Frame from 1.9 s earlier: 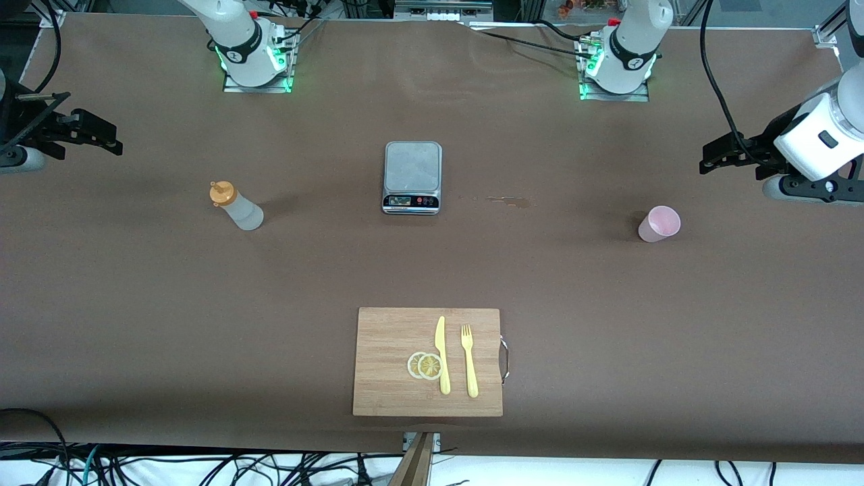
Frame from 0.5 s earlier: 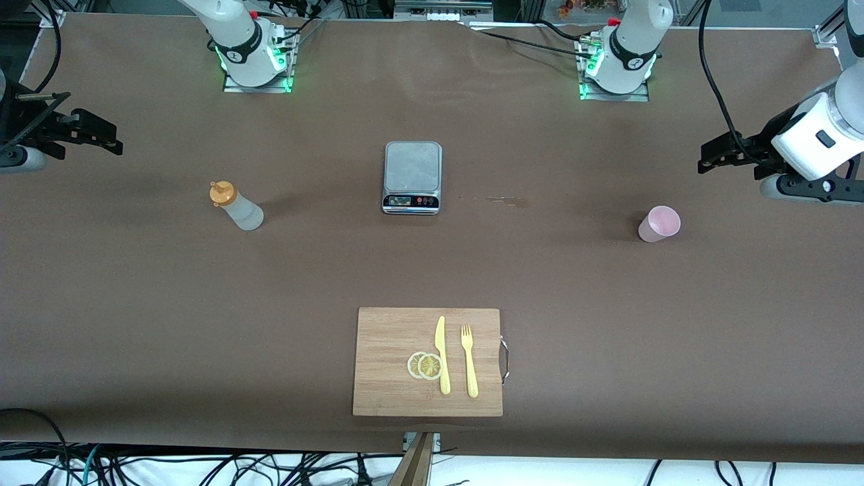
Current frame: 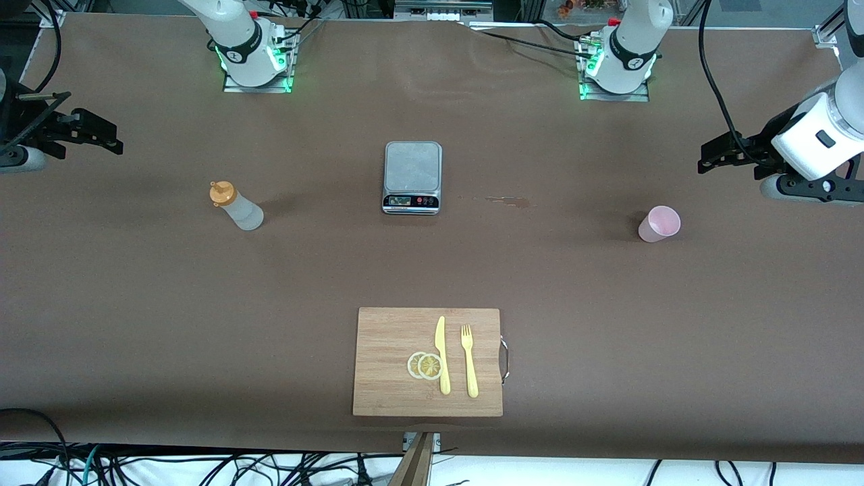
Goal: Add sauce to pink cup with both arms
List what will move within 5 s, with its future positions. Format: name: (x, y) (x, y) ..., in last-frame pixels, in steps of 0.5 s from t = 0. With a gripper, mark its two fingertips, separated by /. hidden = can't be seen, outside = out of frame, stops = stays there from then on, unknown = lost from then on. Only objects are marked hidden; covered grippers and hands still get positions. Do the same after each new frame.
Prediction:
robot's left gripper: (702, 167)/(753, 172) (702, 167)/(753, 172) (703, 167)/(753, 172) (705, 167)/(755, 172) (702, 176)/(752, 180) (687, 206)/(733, 209) (685, 227)/(725, 234) (672, 225)/(708, 231) (665, 215)/(700, 223) (664, 218)/(698, 226) (663, 221)/(692, 227)
robot's right gripper: (65, 154)/(118, 150) (70, 155)/(122, 151) (82, 151)/(134, 145) stops

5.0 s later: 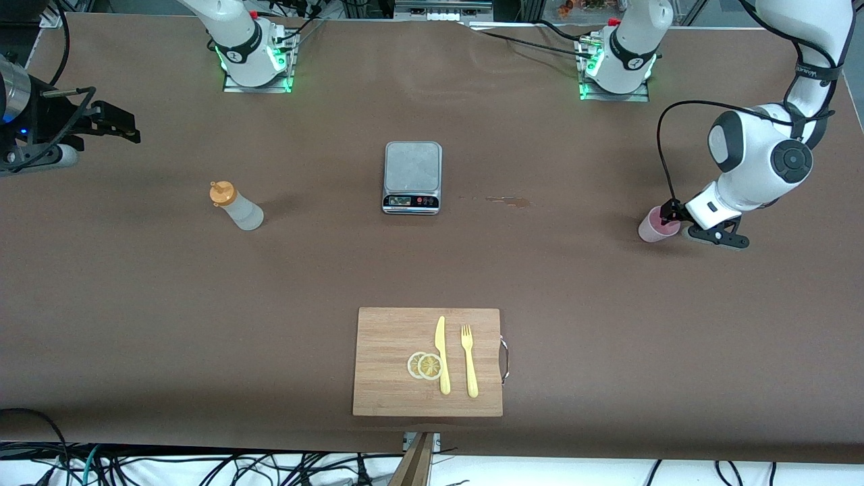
pink cup: (659, 224) (661, 225) (637, 227) (561, 214) hidden hidden (419, 165) stops
robot's left gripper: (663, 221)/(692, 227) (673, 225)/(677, 226) (664, 228)/(665, 228) (580, 221)/(581, 221) (480, 177)/(481, 178) (433, 162)/(434, 162) (429, 161)/(432, 161) (410, 157)/(434, 160) (465, 170)/(508, 174) (616, 183)/(663, 185) (697, 171)/(746, 175)
robot's right gripper: (84, 145)/(136, 138) (84, 146)/(136, 139) (84, 146)/(135, 139) (84, 146)/(135, 139) (84, 146)/(135, 139) (85, 147)/(136, 139) (85, 149)/(136, 138) (87, 151)/(137, 136) (96, 168)/(131, 135) (114, 195)/(122, 152) (177, 218)/(169, 180)

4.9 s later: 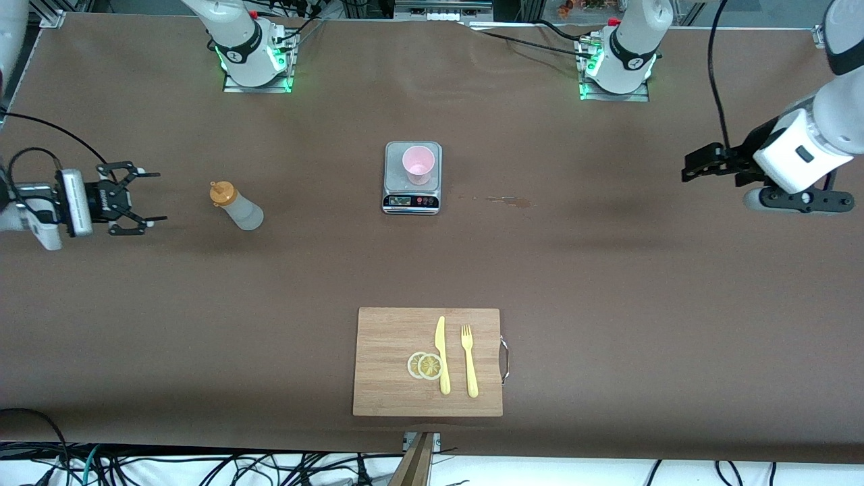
sauce bottle with orange cap: (238, 207) (238, 207) (238, 207) (238, 207) (239, 208) (241, 215) (222, 218) (227, 217) (257, 212) (288, 200) (314, 179)
robot's left gripper: (687, 174)/(736, 178) (713, 160)/(765, 167) stops
robot's right gripper: (167, 216)/(161, 177) (216, 222)/(208, 189) (241, 224)/(232, 192) (253, 227)/(245, 195) (258, 225)/(250, 195) (264, 218)/(260, 202) (245, 221)/(240, 207) (240, 224)/(235, 211) (271, 225)/(269, 211) (299, 207)/(298, 193) (320, 185)/(321, 172)

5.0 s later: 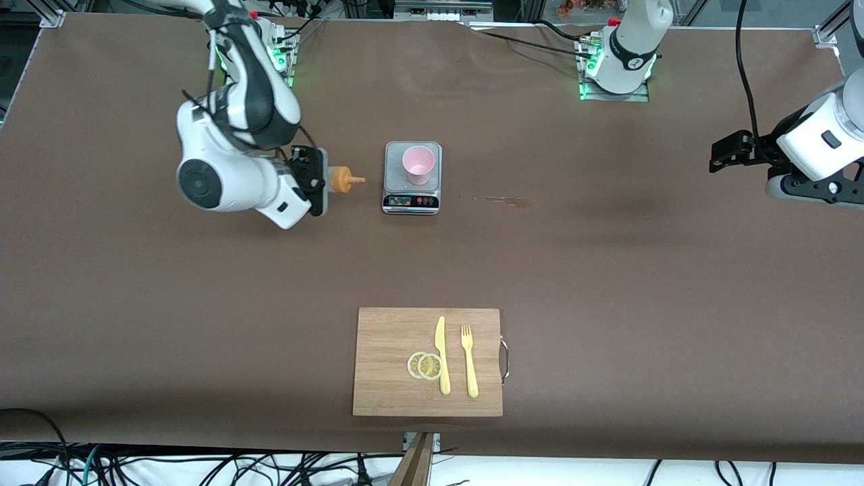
sauce bottle with orange cap: (313, 180) (341, 166) (357, 154) (362, 141) (365, 131) (368, 125) (369, 123) (370, 123) (369, 124) (365, 127) (349, 137)
robot's right gripper: (320, 186)/(320, 173) (343, 174)/(345, 162) (354, 162)/(357, 150) (354, 151)/(358, 140) (352, 141)/(356, 130) (354, 135)/(357, 123) (356, 135)/(359, 123) (356, 135)/(359, 124) (355, 137)/(358, 125) (349, 142)/(352, 131) (344, 143)/(347, 132)

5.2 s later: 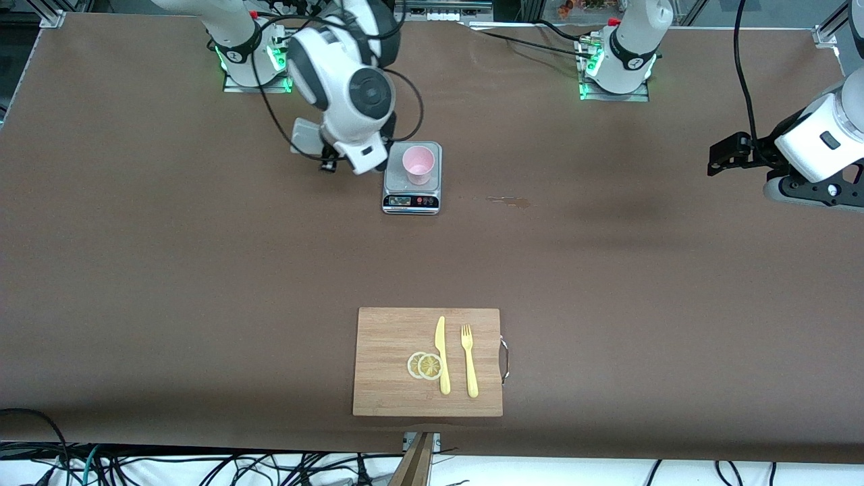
sauce bottle with orange cap: (337, 143) (280, 150) (229, 150) (223, 164) (245, 187) (267, 190) (285, 193) stops
robot's right gripper: (325, 155)/(328, 143) (289, 159)/(291, 145) (234, 166)/(230, 153) (234, 178)/(229, 166) (269, 196)/(265, 186) (294, 198)/(291, 187) (300, 208)/(290, 179) (260, 209)/(248, 178) (208, 212)/(192, 180) (181, 212)/(161, 175) (137, 199)/(128, 152)

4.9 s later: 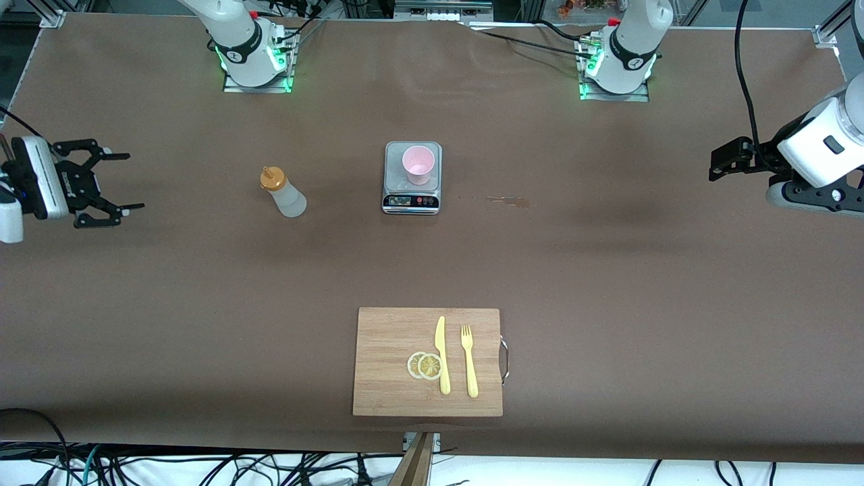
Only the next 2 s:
robot's right gripper: (142, 203)/(129, 158) (129, 183)/(141, 135) (120, 153)/(164, 125) (97, 181)/(150, 164) (97, 163)/(149, 155)

